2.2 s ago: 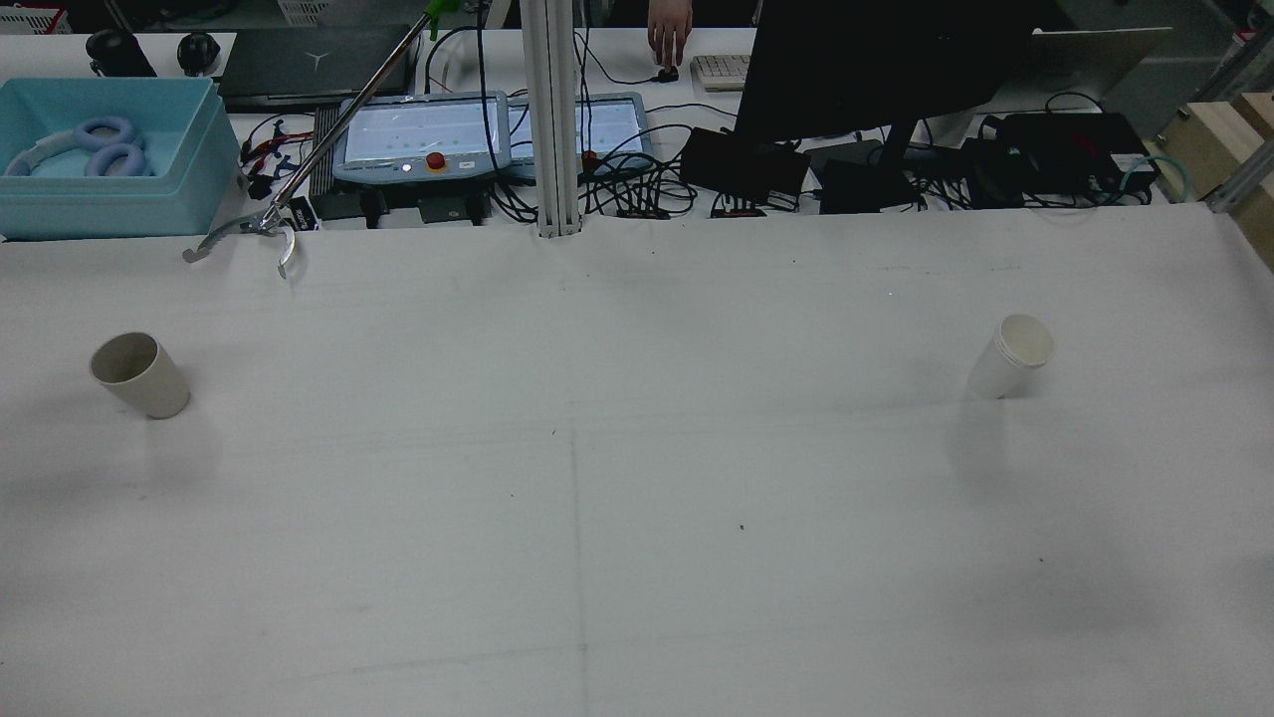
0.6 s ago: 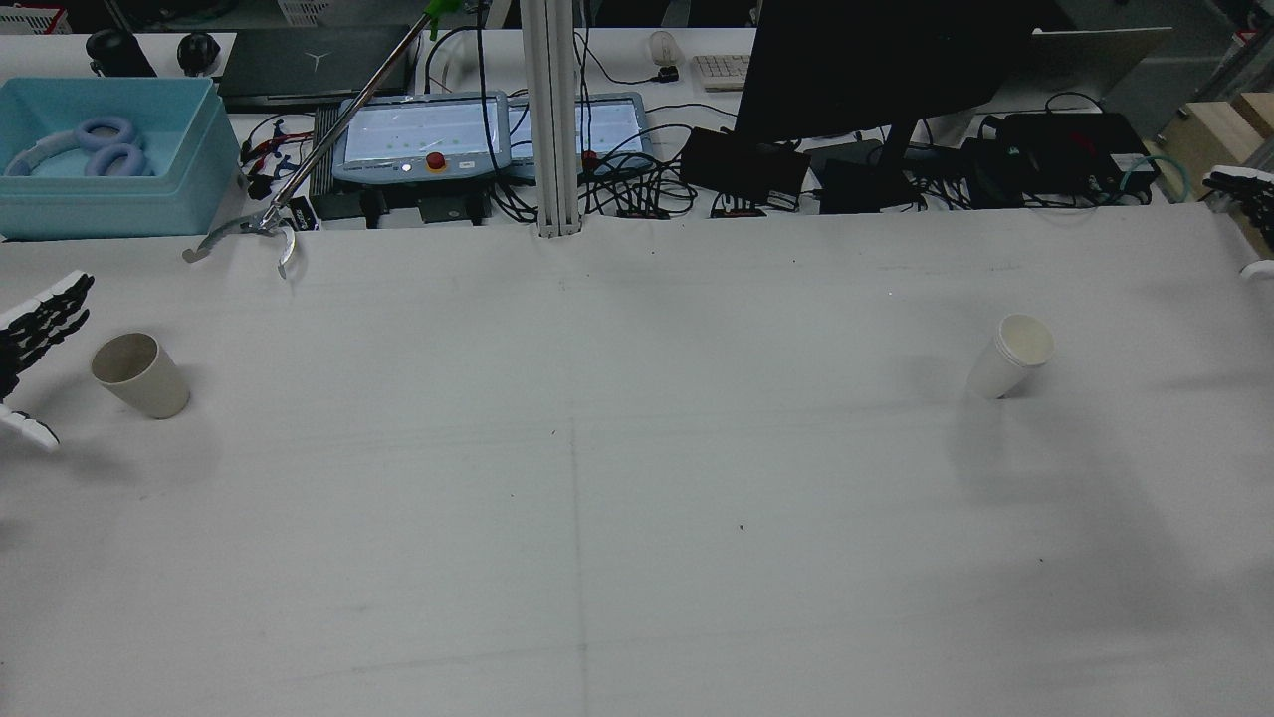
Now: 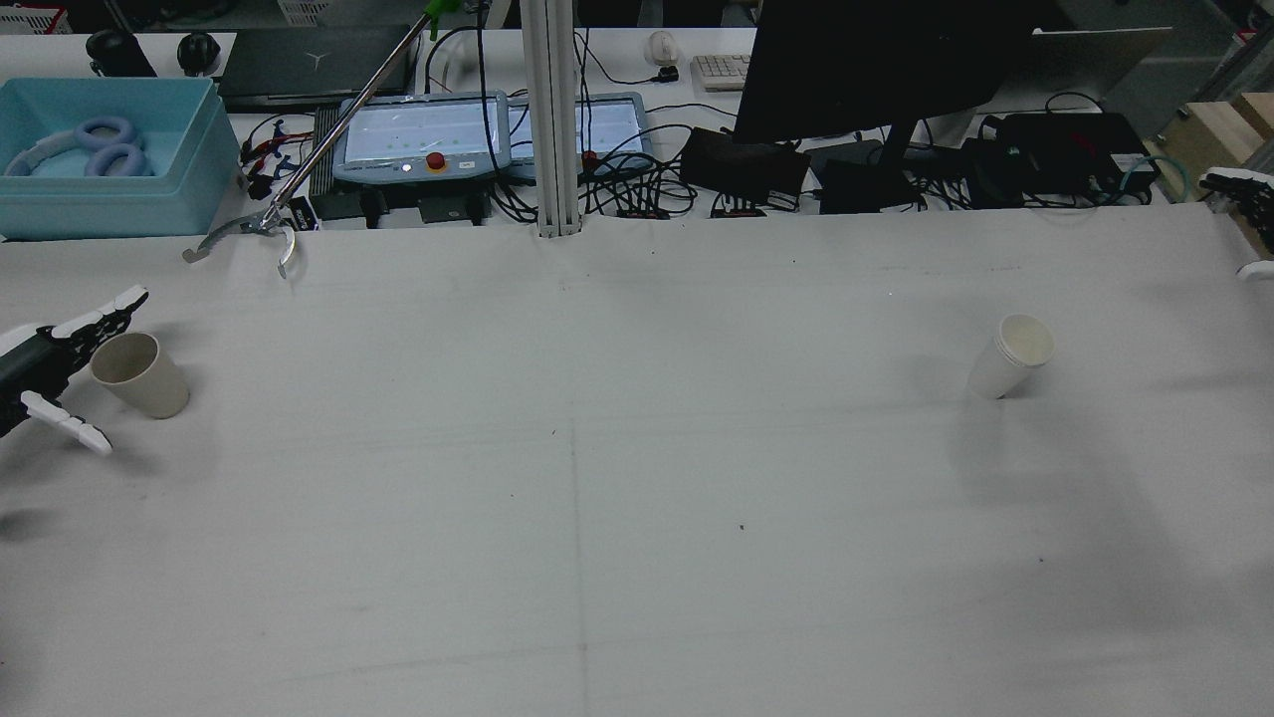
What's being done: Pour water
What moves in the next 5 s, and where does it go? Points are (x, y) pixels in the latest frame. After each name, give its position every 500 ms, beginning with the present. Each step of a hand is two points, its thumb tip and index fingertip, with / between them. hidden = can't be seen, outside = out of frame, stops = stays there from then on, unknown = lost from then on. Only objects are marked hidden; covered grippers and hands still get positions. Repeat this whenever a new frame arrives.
beige paper cup: (141, 374) (141, 374) (141, 374) (141, 374) (143, 376) (159, 379) (179, 378) (189, 375) (177, 362) (164, 348) (127, 307)
left robot hand: (109, 450)/(145, 289) (117, 439)/(149, 287) (124, 432)/(152, 282) (131, 429)/(155, 278) (143, 437)/(166, 284) (170, 454)/(193, 303) (196, 453)/(220, 306) (212, 439)/(234, 297) (211, 419)/(228, 297) (209, 396)/(220, 295) (180, 345)/(191, 254)
right robot hand: (1238, 275)/(1206, 171) (1240, 275)/(1208, 170) (1241, 274)/(1208, 168) (1243, 272)/(1209, 167) (1244, 271)/(1212, 166) (1246, 271)/(1213, 164) (1247, 271)/(1214, 163) (1248, 271)/(1216, 163) (1253, 268)/(1222, 159) (1259, 264)/(1229, 155) (1269, 249)/(1241, 140)

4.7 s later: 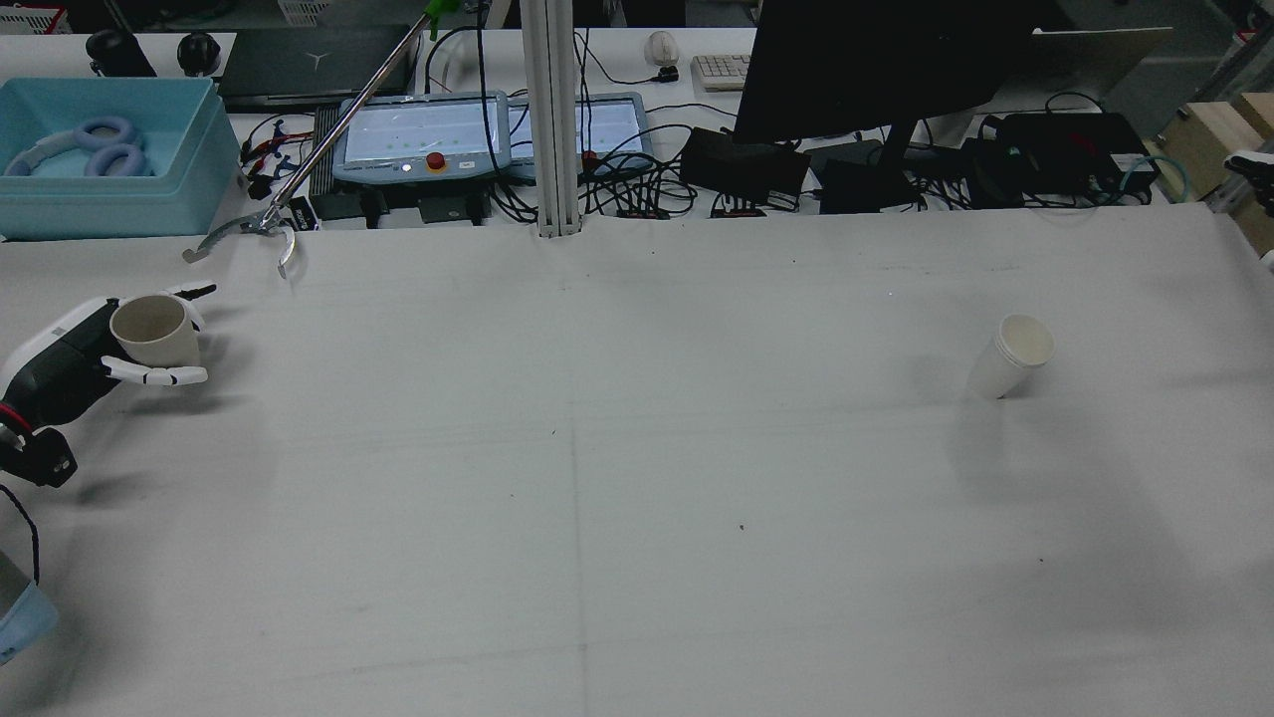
beige paper cup: (157, 337) (109, 290) (94, 251) (88, 241) (86, 232) (88, 225) (82, 225) (79, 222) stops
left robot hand: (207, 374)/(215, 287) (163, 327)/(177, 235) (159, 293)/(175, 195) (153, 281)/(169, 187) (154, 274)/(172, 178) (156, 267)/(174, 171) (151, 265)/(167, 169) (150, 261)/(167, 165) stops
right robot hand: (1262, 261)/(1232, 153) (1272, 242)/(1246, 132) (1192, 302)/(1172, 185) (1089, 332)/(1069, 220) (1086, 369)/(1062, 249) (1070, 388)/(1046, 266) (1035, 406)/(1013, 281) (1031, 407)/(1014, 282) (1027, 407)/(1016, 282) (1027, 404)/(1017, 281) (1023, 397)/(1011, 281)

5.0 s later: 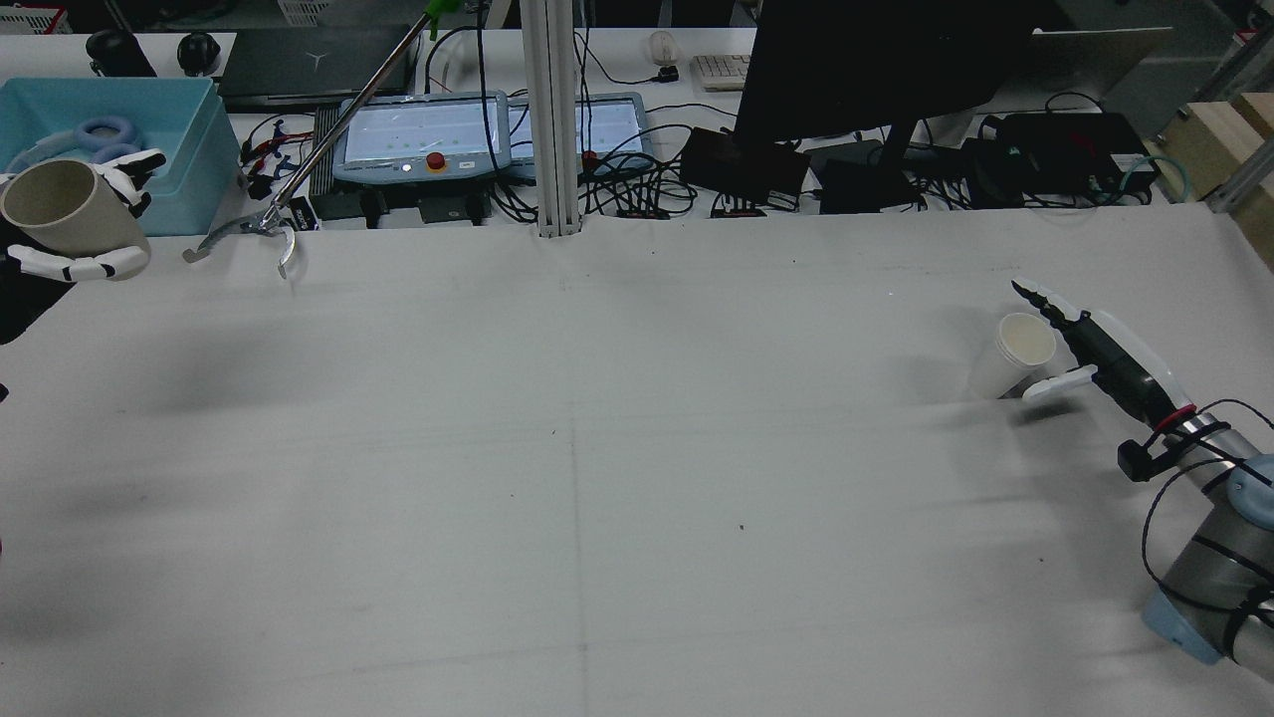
beige paper cup: (74, 215) (67, 208) (60, 203) (48, 193) (44, 179) (153, 216) (393, 324) (611, 419) (691, 438) (771, 457) (773, 436)
white paper cup: (1011, 356) (1008, 353) (992, 343) (1005, 338) (1027, 316) (1037, 261) (1012, 206) (984, 169) (937, 236) (889, 303) (882, 344)
left robot hand: (147, 255)/(165, 155) (137, 246)/(155, 148) (130, 241)/(148, 142) (115, 230)/(133, 130) (109, 217)/(129, 116) (212, 257)/(235, 157) (438, 372)/(462, 271) (642, 472)/(667, 372) (716, 489)/(740, 397) (790, 506)/(812, 423) (789, 484)/(813, 403)
right robot hand: (1023, 396)/(1011, 281) (1000, 384)/(992, 270) (982, 381)/(965, 278) (985, 366)/(972, 273) (997, 338)/(986, 250) (1005, 291)/(986, 197) (985, 254)/(949, 144) (963, 232)/(912, 108) (931, 292)/(870, 169) (898, 352)/(828, 230) (899, 386)/(829, 262)

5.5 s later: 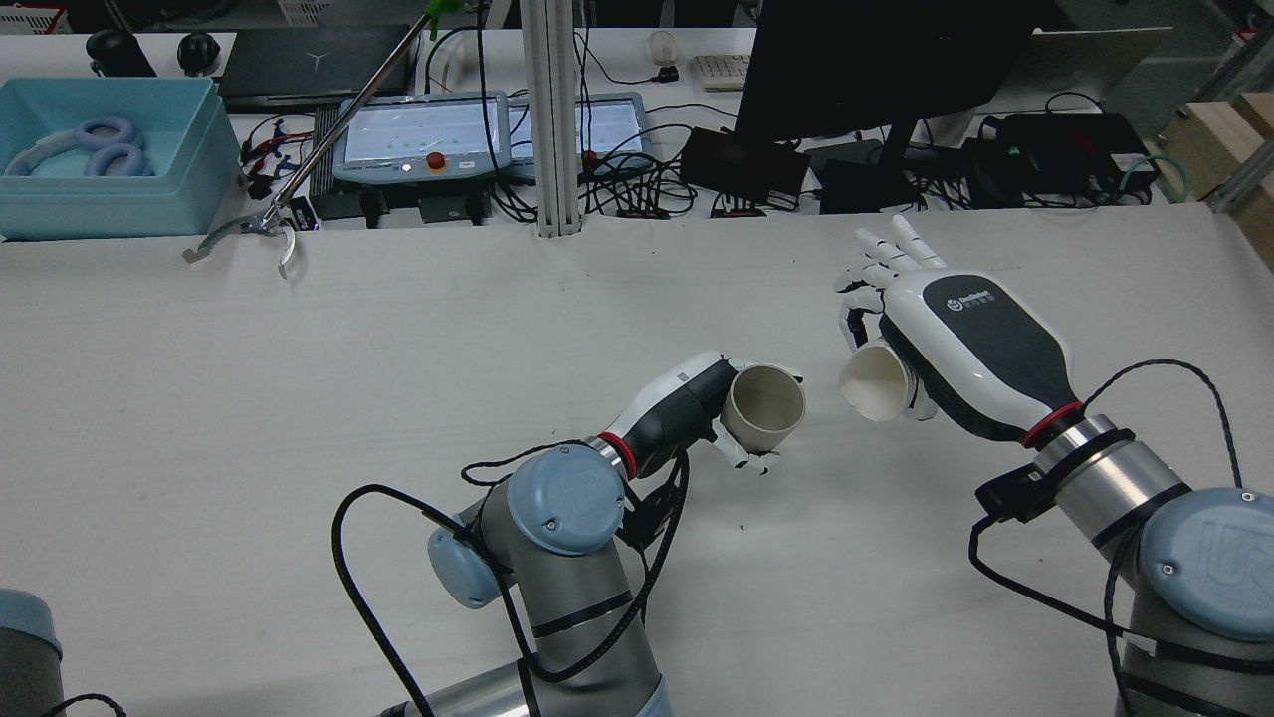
beige paper cup: (762, 408) (762, 405) (647, 333) (434, 230) (272, 239) (174, 301) (108, 355) (110, 378) (139, 400) stops
white paper cup: (882, 378) (941, 298) (1108, 171) (1181, 165) (1215, 247) (1231, 278) (1244, 292) (1248, 289) (1248, 289) (1255, 285) (1262, 288)
left robot hand: (776, 458)/(802, 376) (780, 455)/(806, 371) (672, 383)/(705, 307) (471, 275)/(513, 204) (315, 281)/(364, 202) (219, 337)/(264, 251) (154, 388)/(193, 294) (151, 422)/(190, 314) (163, 464)/(211, 337) (160, 464)/(216, 330) (107, 416)/(156, 272)
right robot hand: (906, 414)/(836, 289) (947, 346)/(881, 195) (1078, 241)/(1020, 84) (1131, 204)/(1093, 96) (1174, 270)/(1143, 181) (1194, 297)/(1170, 216) (1208, 310)/(1187, 235) (1212, 307)/(1189, 235) (1210, 307)/(1190, 231) (1217, 301)/(1201, 226) (1226, 305)/(1213, 222)

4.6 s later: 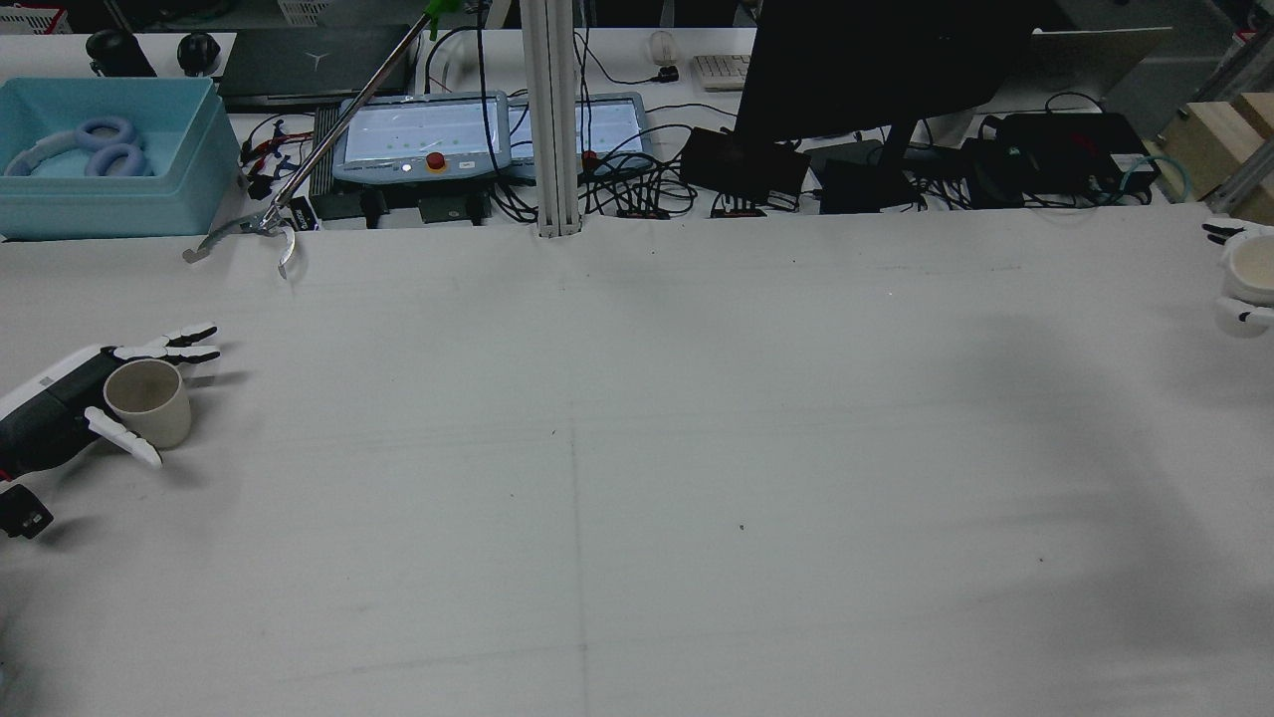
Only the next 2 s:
white paper cup: (1256, 285) (1263, 288) (1154, 322) (1079, 376) (1069, 390)
left robot hand: (159, 464)/(217, 329) (98, 408)/(145, 262) (5, 331)/(42, 199) outside outside
right robot hand: (1218, 301)/(1202, 225) (1227, 306)/(1215, 222) (1178, 292)/(1186, 193) (1122, 315)/(1147, 191) (1144, 305)/(1149, 186)

